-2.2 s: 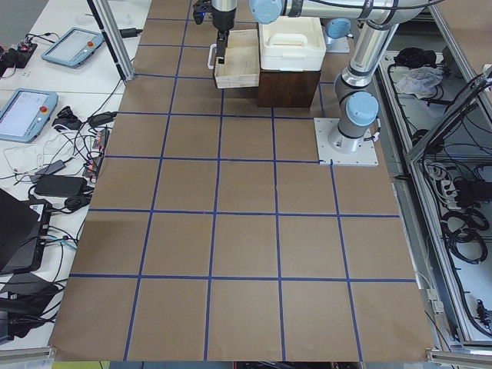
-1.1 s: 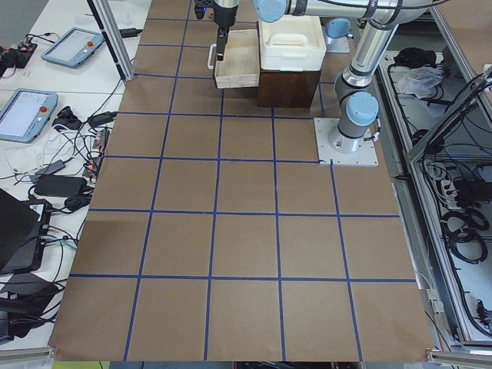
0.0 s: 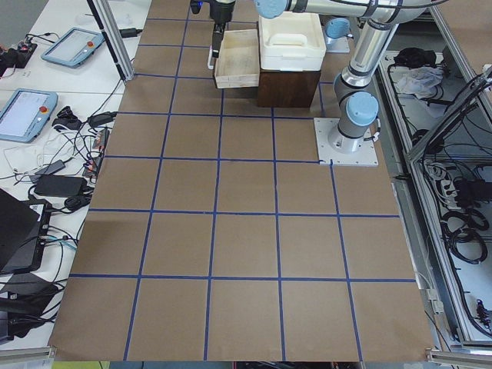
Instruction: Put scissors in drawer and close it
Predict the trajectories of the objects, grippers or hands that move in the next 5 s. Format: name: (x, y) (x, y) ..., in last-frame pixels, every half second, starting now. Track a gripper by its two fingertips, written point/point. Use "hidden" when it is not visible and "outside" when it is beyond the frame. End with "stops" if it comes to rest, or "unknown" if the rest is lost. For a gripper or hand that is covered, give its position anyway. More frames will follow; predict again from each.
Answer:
robot's left gripper: (215, 58)/(219, 43) (212, 63)/(216, 48) (213, 72)/(217, 57) (213, 67)/(217, 52) (216, 62)/(220, 47) (216, 60)/(220, 44) stops
robot's right gripper: outside outside outside outside outside outside (220, 0)/outside (220, 5)/(206, 5) (222, 8)/(209, 8) (224, 9)/(211, 10) (220, 10)/(213, 11)

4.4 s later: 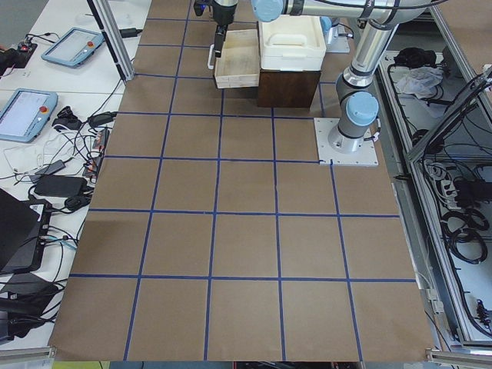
orange-handled scissors: hidden hidden hidden hidden hidden (215, 14) (224, 32) (233, 49) (236, 58) (236, 61) (236, 63)
robot's right gripper: (224, 9)/(211, 9) (222, 10)/(212, 11) (218, 7)/(213, 7) outside outside (217, 11)/(211, 10) (228, 32)/(222, 31) (239, 48)/(233, 48) (243, 56)/(236, 56) (243, 55)/(234, 56) (240, 44)/(222, 41)

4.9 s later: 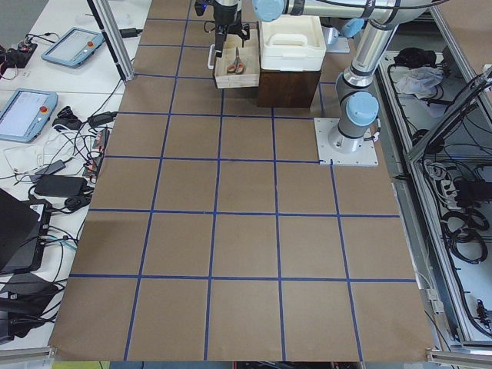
robot's left gripper: (219, 57)/(223, 42) (219, 57)/(223, 42) (219, 57)/(223, 42) (219, 57)/(223, 42) (219, 58)/(223, 43) (213, 59)/(218, 44) (193, 61)/(198, 46) (182, 66)/(186, 52) (185, 71)/(188, 56) (189, 76)/(193, 62) (197, 79)/(200, 65)
robot's right gripper: (242, 47)/(224, 45) (226, 25)/(213, 15) (219, 5)/outside outside outside outside outside stops

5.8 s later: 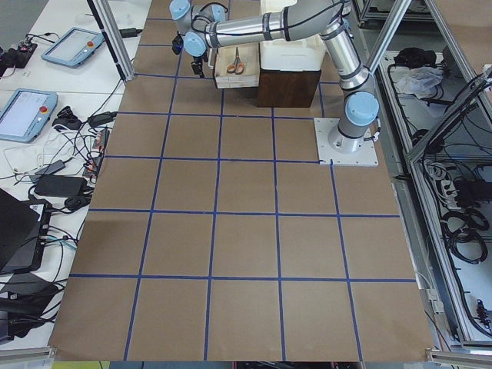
orange-handled scissors: (236, 63) (238, 63) (240, 62) (243, 62) (245, 62) (247, 62) (249, 62) (252, 62) (255, 62) stops
wooden drawer with white handle: (236, 59) (238, 59) (241, 58) (244, 58) (246, 58) (248, 58) (251, 58) (254, 58) (257, 58) stops
robot's left gripper: (203, 77)/(207, 63) (204, 76)/(208, 62) (208, 76)/(212, 62) (211, 77)/(215, 62) (214, 76)/(217, 62) (216, 76)/(219, 62) (218, 75)/(221, 61) (220, 74)/(223, 60) (224, 75)/(228, 60) (228, 76)/(231, 62) (222, 75)/(224, 61)

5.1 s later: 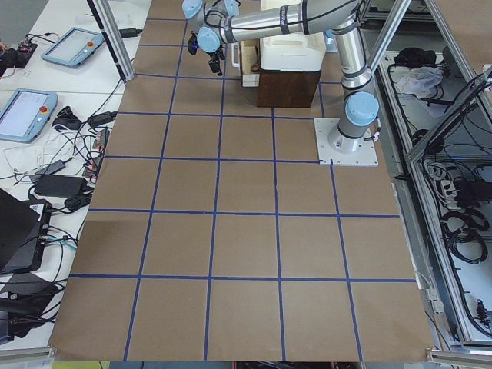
wooden drawer with white handle: (261, 58) (261, 58) (261, 58) (263, 58) (265, 58) (268, 58) (272, 58) (274, 58) stops
robot's left gripper: (221, 75)/(223, 60) (222, 72)/(221, 58) (226, 68)/(223, 55) (231, 67)/(228, 54) (235, 65)/(232, 53) (239, 67)/(236, 55) (243, 67)/(240, 55) (246, 68)/(244, 56) (249, 69)/(247, 57) stops

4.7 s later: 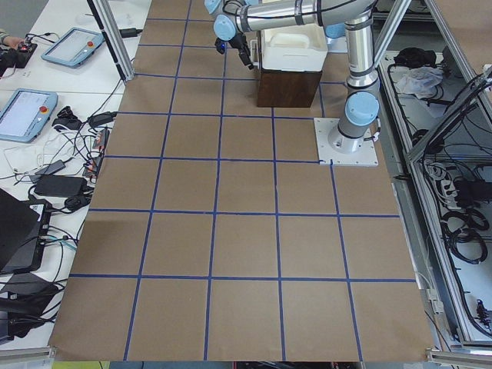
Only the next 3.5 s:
robot's left gripper: (252, 69)/(250, 57) (251, 67)/(249, 56) (242, 62)/(241, 50) (232, 58)/(235, 46) (225, 52)/(227, 39) (221, 52)/(223, 38) (230, 50)/(232, 35) (235, 51)/(236, 36)

